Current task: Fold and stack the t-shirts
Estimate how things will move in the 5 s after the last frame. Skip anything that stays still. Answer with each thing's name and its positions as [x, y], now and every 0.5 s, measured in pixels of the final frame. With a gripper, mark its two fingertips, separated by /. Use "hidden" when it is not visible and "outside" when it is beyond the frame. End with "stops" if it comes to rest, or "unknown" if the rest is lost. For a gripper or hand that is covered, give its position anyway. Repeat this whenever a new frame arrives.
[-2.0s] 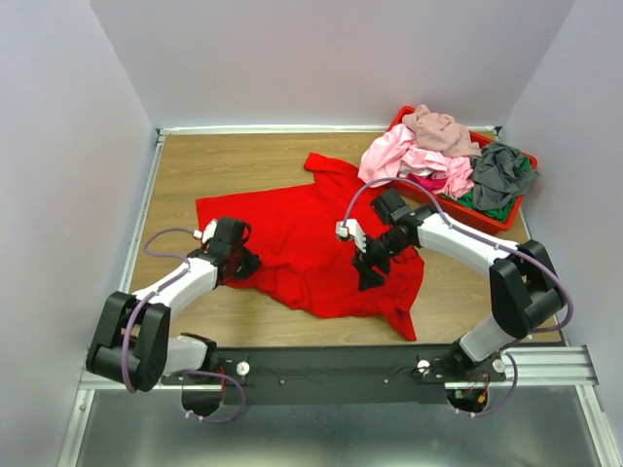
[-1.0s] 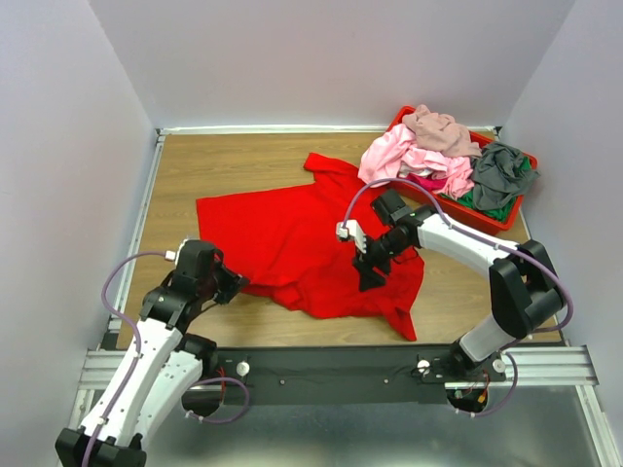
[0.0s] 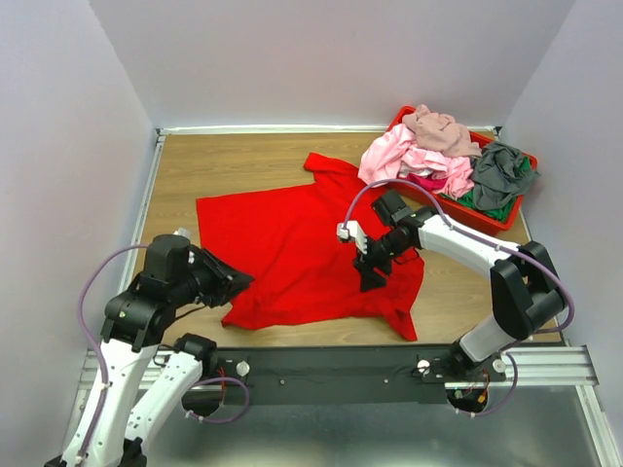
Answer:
red t-shirt: [311, 249] [311, 249] [311, 249] [311, 249] [314, 255] stops
robot's left gripper: [250, 283]/[253, 279] [252, 234]/[266, 230] [246, 205]/[263, 205] [239, 212]/[258, 212] [235, 211]/[256, 211] [230, 209]/[252, 209] [230, 209]/[252, 209] [226, 208]/[249, 206] [215, 199]/[229, 192] [199, 196]/[210, 192] [200, 204]/[200, 204]
robot's right gripper: [361, 290]/[361, 274] [376, 292]/[378, 273] [392, 309]/[393, 296] [379, 311]/[379, 311] [371, 330]/[367, 320] [408, 271]/[417, 264] [418, 272]/[421, 271] [426, 283]/[443, 272] [401, 230]/[421, 215] [387, 232]/[404, 219] [387, 233]/[403, 219]

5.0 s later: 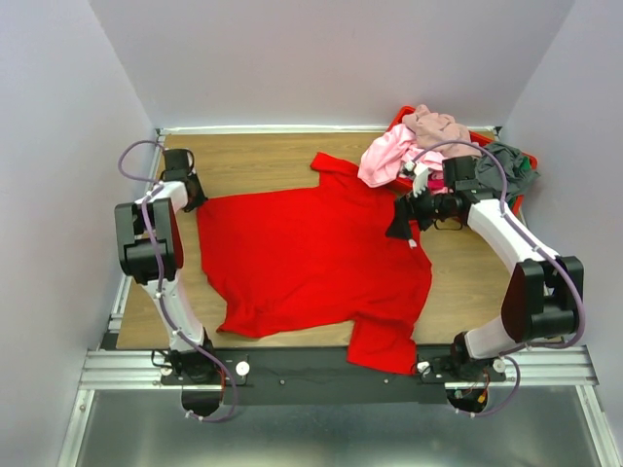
red t-shirt: [316, 259] [293, 262] stops
red bin of clothes: [457, 171] [457, 171] [457, 171] [457, 171] [457, 171] [457, 171] [457, 171] [457, 172] [457, 173] [462, 176] [481, 176]
robot's left gripper: [197, 204]/[197, 204] [169, 223]/[169, 223] [146, 196]/[165, 185] [188, 206]/[207, 200] [191, 202]/[210, 196] [193, 199]/[212, 194] [195, 193]/[213, 188] stops
robot's right gripper: [387, 233]/[403, 219] [386, 234]/[402, 219] [345, 203]/[358, 190] [329, 186]/[344, 178] [339, 198]/[343, 195] [345, 203]/[362, 184] [419, 202]/[434, 189] [429, 200]/[439, 192] [431, 202]/[437, 198] [423, 198]/[431, 196] [432, 181]/[440, 181]

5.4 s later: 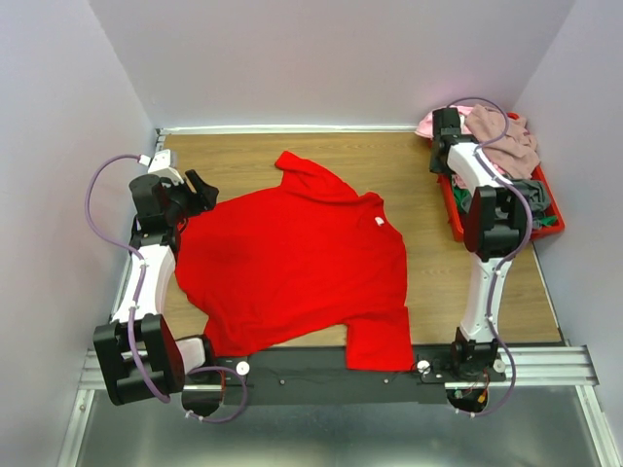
red t-shirt: [292, 263] [292, 263] [292, 263] [292, 263] [292, 263] [292, 263] [292, 263] [292, 263] [300, 266] [311, 270] [311, 270]
robot's right gripper: [441, 172]/[448, 173] [424, 163]/[453, 159] [419, 157]/[447, 147] [429, 186]/[450, 180] [436, 185]/[444, 183] [412, 159]/[440, 147] [347, 186]/[361, 177] [353, 194]/[359, 192] [371, 210]/[371, 210] [389, 220]/[402, 213] [356, 177]/[369, 175]

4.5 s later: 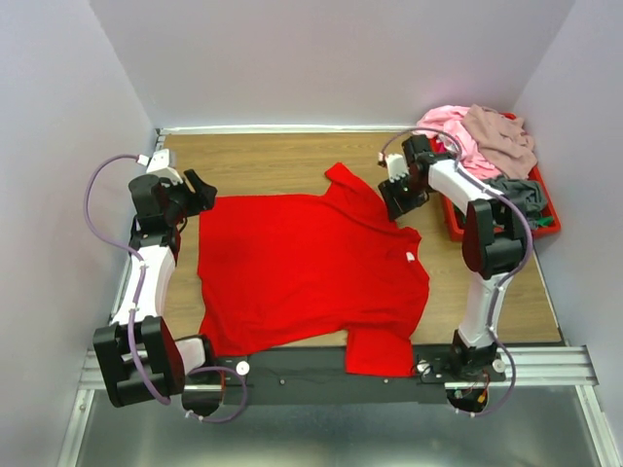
robot's left gripper: [197, 192]/[215, 188] [197, 192]/[215, 188] [198, 195]/[216, 190] [198, 196]/[216, 191] [196, 200]/[214, 195] [186, 198]/[199, 191] [203, 202]/[214, 197] [212, 194]/[217, 192] [210, 196]/[210, 196] [203, 193]/[203, 193] [204, 193]/[204, 193]
robot's right gripper: [389, 220]/[402, 213] [356, 177]/[369, 175] [343, 168]/[354, 169] [337, 169]/[342, 169] [345, 162]/[345, 162] [355, 149]/[355, 149] [356, 168]/[356, 168] [359, 172]/[359, 172] [370, 169]/[370, 169] [375, 152]/[379, 151] [363, 161]/[374, 161]

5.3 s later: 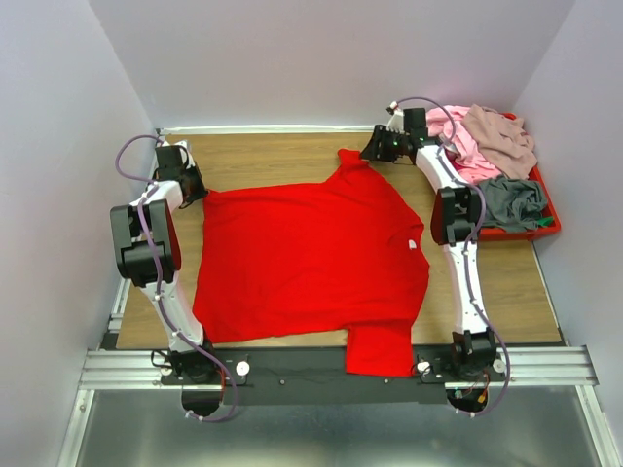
robot's right gripper: [358, 158]/[367, 160] [358, 163]/[358, 163] [373, 137]/[373, 137] [378, 133]/[378, 133] [376, 161]/[387, 165] [373, 159]/[381, 164] [372, 152]/[375, 155] [373, 146]/[373, 146] [375, 168]/[375, 168] [380, 207]/[387, 207] [386, 198]/[394, 201]

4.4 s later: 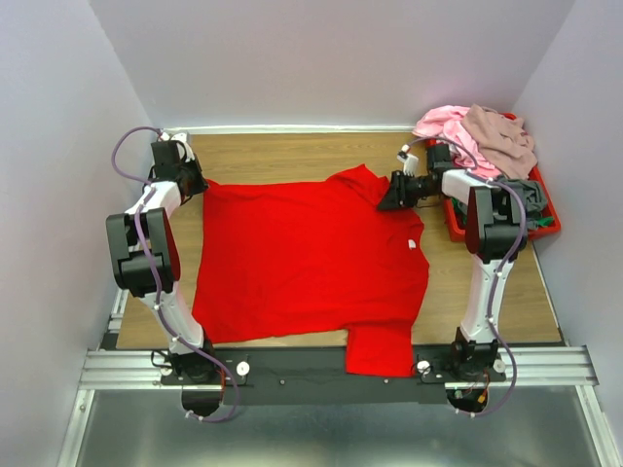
red t-shirt: [311, 263] [311, 263] [311, 263] [311, 263] [311, 263] [311, 263] [311, 263] [301, 213] [302, 156] [315, 142] [304, 162]
robot's left gripper: [206, 184]/[206, 184] [207, 184]/[207, 184] [208, 184]/[208, 184] [208, 184]/[208, 184] [208, 184]/[208, 184] [208, 184]/[208, 184] [208, 184]/[208, 184] [189, 149]/[189, 149] [132, 90]/[132, 90] [104, 90]/[104, 90] [123, 105]/[123, 105]
robot's right gripper: [378, 209]/[383, 209] [388, 197]/[396, 199] [382, 204]/[388, 208] [379, 201]/[385, 207] [378, 196]/[384, 202] [383, 190]/[388, 195] [386, 191]/[386, 191] [398, 117]/[398, 117] [473, 21]/[473, 21] outside outside

